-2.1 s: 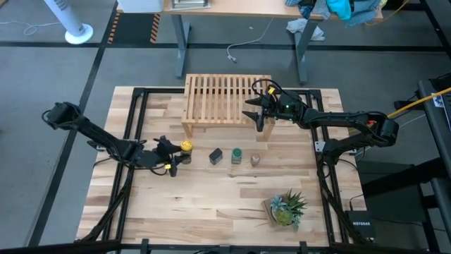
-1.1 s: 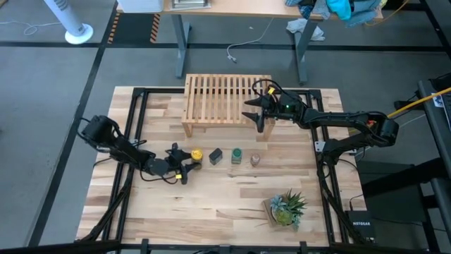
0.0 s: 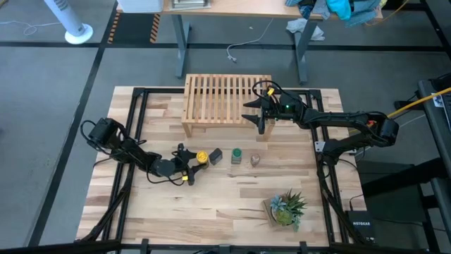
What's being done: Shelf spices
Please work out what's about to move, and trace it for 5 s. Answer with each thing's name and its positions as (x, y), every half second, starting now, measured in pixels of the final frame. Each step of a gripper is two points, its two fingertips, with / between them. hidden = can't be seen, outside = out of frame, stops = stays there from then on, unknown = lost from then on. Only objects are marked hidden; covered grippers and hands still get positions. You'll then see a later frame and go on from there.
robot's right gripper: (242, 115)/(244, 105) (242, 115)/(244, 105) (242, 115)/(244, 105) (242, 115)/(244, 105) (242, 115)/(244, 105) (242, 115)/(244, 105) (242, 116)/(244, 106) (243, 117)/(245, 108) (244, 123)/(244, 112) (267, 131)/(265, 121) (269, 147)/(268, 136)

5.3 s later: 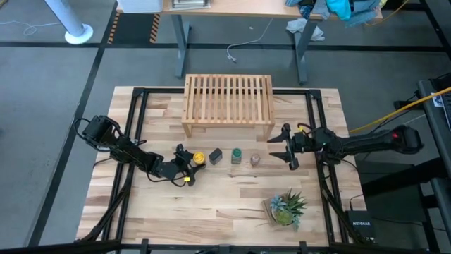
robot's left gripper: (202, 156)/(206, 164) (202, 156)/(206, 164) (202, 156)/(205, 164) (202, 156)/(205, 164) (202, 156)/(205, 164) (202, 156)/(205, 164) (202, 156)/(206, 164) (202, 152)/(206, 160) (201, 151)/(207, 162) (200, 149)/(207, 161) (193, 144)/(200, 157)
robot's right gripper: (269, 153)/(267, 142) (267, 155)/(266, 144) (269, 160)/(266, 149) (268, 159)/(266, 148) (268, 161)/(266, 150) stops

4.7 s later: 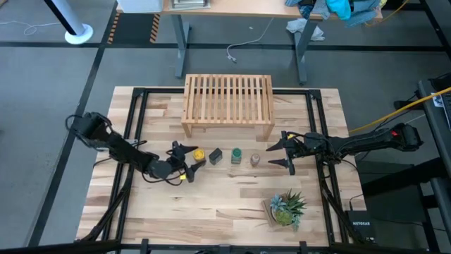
robot's left gripper: (199, 148)/(205, 160) (187, 141)/(194, 155) (179, 141)/(185, 155) (184, 141)/(187, 157) (189, 138)/(189, 153) (190, 144)/(190, 158) (190, 148)/(189, 161) (190, 152)/(188, 166) stops

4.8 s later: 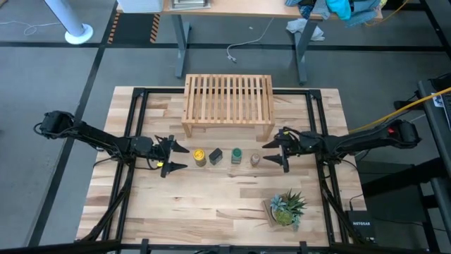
small silver-lidded shaker: (255, 160) (255, 160) (255, 160) (253, 162) (251, 162) (250, 163) (242, 156) (223, 136) (203, 116) (198, 103) (198, 103)
robot's right gripper: (263, 157)/(262, 147) (259, 161)/(259, 152) (255, 163)/(255, 153) (248, 169)/(248, 160) (247, 168)/(247, 160) (245, 170)/(243, 162) (240, 165)/(237, 157) (216, 141)/(215, 130) (190, 120)/(190, 110) (189, 104)/(191, 95) (189, 105)/(192, 97)

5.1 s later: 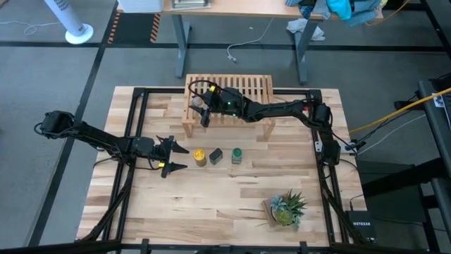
robot's right gripper: (190, 105)/(193, 96) (191, 107)/(194, 99) (191, 107)/(194, 98) (188, 105)/(191, 96) (187, 101)/(190, 91) (222, 117)/(223, 106) (248, 143)/(251, 132) (259, 155)/(266, 147) (254, 161)/(261, 154) (247, 160)/(252, 153) (242, 165)/(244, 157)

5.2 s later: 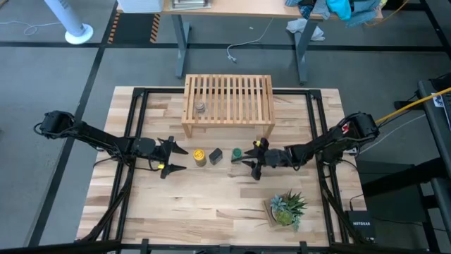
green-lidded spice jar: (237, 156) (236, 155) (236, 155) (235, 155) (235, 155) (235, 154) (234, 154) (233, 152) (230, 145) (226, 126) (224, 97)
robot's right gripper: (242, 161)/(244, 153) (241, 160)/(244, 152) (240, 158)/(243, 150) (240, 162)/(242, 153) (236, 161)/(240, 146) (231, 163)/(234, 149) (232, 158)/(234, 150) (230, 158)/(231, 149) (228, 152)/(230, 143) (220, 128)/(222, 118) (221, 104)/(222, 94)

